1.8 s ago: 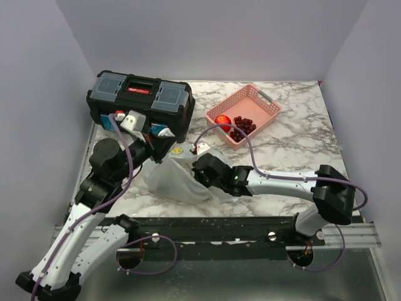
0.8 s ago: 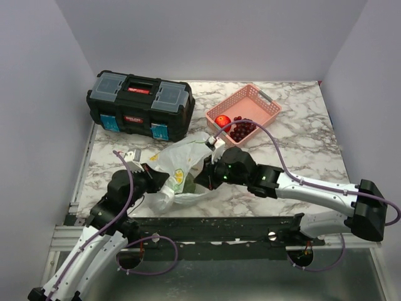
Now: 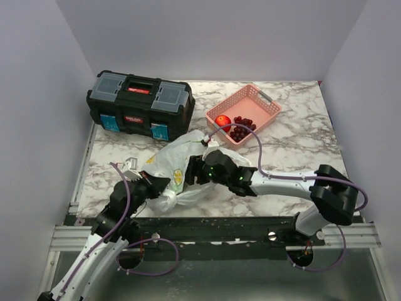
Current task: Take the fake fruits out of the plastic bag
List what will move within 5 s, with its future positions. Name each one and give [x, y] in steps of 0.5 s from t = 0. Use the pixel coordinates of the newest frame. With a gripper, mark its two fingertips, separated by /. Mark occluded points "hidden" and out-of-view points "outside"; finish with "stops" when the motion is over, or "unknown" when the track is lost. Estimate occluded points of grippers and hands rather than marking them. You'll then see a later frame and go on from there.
white plastic bag: [190, 170] [188, 168] [188, 170] [192, 171] [197, 171] [193, 169] [191, 168] [197, 168] [196, 170] [195, 168] [195, 160]
robot's left gripper: [168, 178]/[169, 178] [156, 167]/[157, 167] [152, 168]/[153, 168] [160, 180]/[160, 180] [168, 167]/[168, 167] [149, 166]/[158, 165] [120, 146]/[144, 148] [174, 142]/[194, 154] [187, 150]/[205, 166] [190, 141]/[191, 141] [192, 130]/[192, 131]
robot's right gripper: [180, 176]/[192, 173] [172, 171]/[188, 168] [170, 177]/[187, 171] [194, 191]/[210, 183] [193, 184]/[209, 176] [179, 172]/[194, 165] [165, 163]/[180, 155] [186, 181]/[199, 171] [198, 189]/[210, 178] [204, 190]/[216, 182] [201, 182]/[215, 175]

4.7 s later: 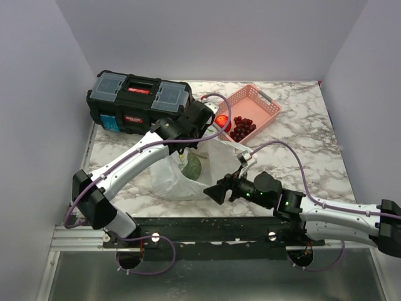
white plastic bag: [195, 167] [195, 157] [195, 158] [197, 160] [192, 169] [193, 167] [199, 168] [200, 169] [197, 171] [197, 172] [209, 160]
green netted melon: [190, 166] hidden [194, 167] [194, 169] [190, 167] hidden [196, 172] hidden hidden hidden hidden
robot's left gripper: [191, 137]/[191, 137] [192, 126]/[192, 127] [196, 134]/[197, 135] [198, 138]/[198, 138] [186, 151]/[187, 152] [179, 174]/[179, 174] [196, 146]/[196, 146] [198, 153]/[199, 153] [199, 154]/[199, 155] [205, 155]/[205, 156] [227, 124]/[227, 124]
robot's right gripper: [204, 189]/[217, 181] [202, 173]/[218, 167] [208, 169]/[226, 164] [187, 171]/[199, 167] [189, 189]/[199, 185] [197, 185]/[209, 181] [192, 172]/[201, 168] [189, 160]/[199, 158] [177, 169]/[193, 164] [196, 177]/[214, 171] [202, 160]/[223, 156]

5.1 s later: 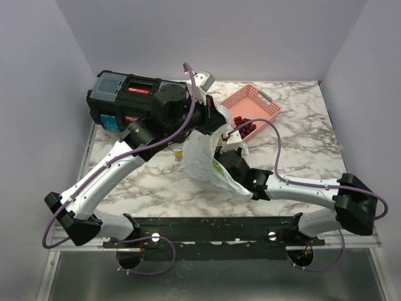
white plastic bag: [212, 157] [216, 164] [211, 169] [206, 170] [209, 168] [209, 168] [210, 166] [210, 165] [213, 163] [214, 163] [216, 164]
robot's left gripper: [227, 119]/[228, 120] [205, 157]/[206, 157] [198, 159]/[198, 159] [203, 151]/[203, 151] [201, 150]/[202, 150] [197, 152]/[198, 152] [196, 155]/[196, 155] [194, 159]/[195, 159] [198, 164]/[198, 164] [201, 161]/[201, 161] [207, 157]/[207, 157]
robot's right gripper: [201, 155]/[223, 151] [212, 171]/[232, 168] [201, 164]/[220, 160] [196, 166]/[204, 163] [197, 180]/[207, 174] [193, 171]/[202, 168] [194, 157]/[205, 155] [208, 161]/[219, 158] [222, 181]/[234, 179] [211, 175]/[225, 171] [207, 160]/[218, 158]

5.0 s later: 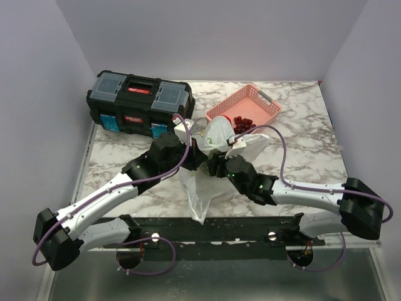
white plastic bag: [216, 164] [216, 164] [212, 165] [208, 161] [205, 164] [205, 165] [203, 166] [186, 161] [171, 166] [178, 167] [192, 171]
green netted melon: [212, 163] [209, 163] [207, 166] [204, 176] hidden hidden [214, 166] [225, 154] [239, 148] [241, 129] [242, 102]
robot's left gripper: [207, 156]/[207, 157] [208, 154]/[208, 154] [206, 152]/[207, 152] [196, 143]/[197, 143] [195, 143]/[195, 143] [193, 151]/[194, 151] [186, 146]/[186, 146] [162, 139]/[163, 139] [146, 141]/[147, 141] [157, 142]/[157, 142] [185, 151]/[185, 151]
robot's right gripper: [207, 160]/[219, 157] [207, 155]/[217, 152] [207, 156]/[207, 156] [208, 170]/[208, 170] [205, 179]/[205, 179] [215, 161]/[215, 161] [227, 155]/[227, 155] [242, 143]/[242, 143] [250, 139]/[250, 139] [251, 114]/[251, 114] [246, 89]/[246, 89]

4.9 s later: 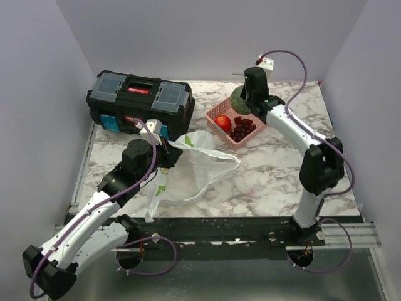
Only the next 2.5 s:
white plastic bag: [191, 171] [196, 174] [202, 171] stops
green netted melon: [243, 100] [236, 108] [243, 108] hidden [253, 103] [251, 102]
robot's left gripper: [181, 149]/[182, 149] [193, 154]/[193, 154] [199, 147]/[200, 147] [201, 151]/[201, 151] [201, 146]/[204, 147] [170, 125]/[193, 131]
robot's right gripper: [248, 89]/[248, 89] [234, 97]/[238, 97] [232, 101]/[251, 102] [236, 106]/[257, 108] [253, 129]/[273, 133] [274, 130]/[295, 134]

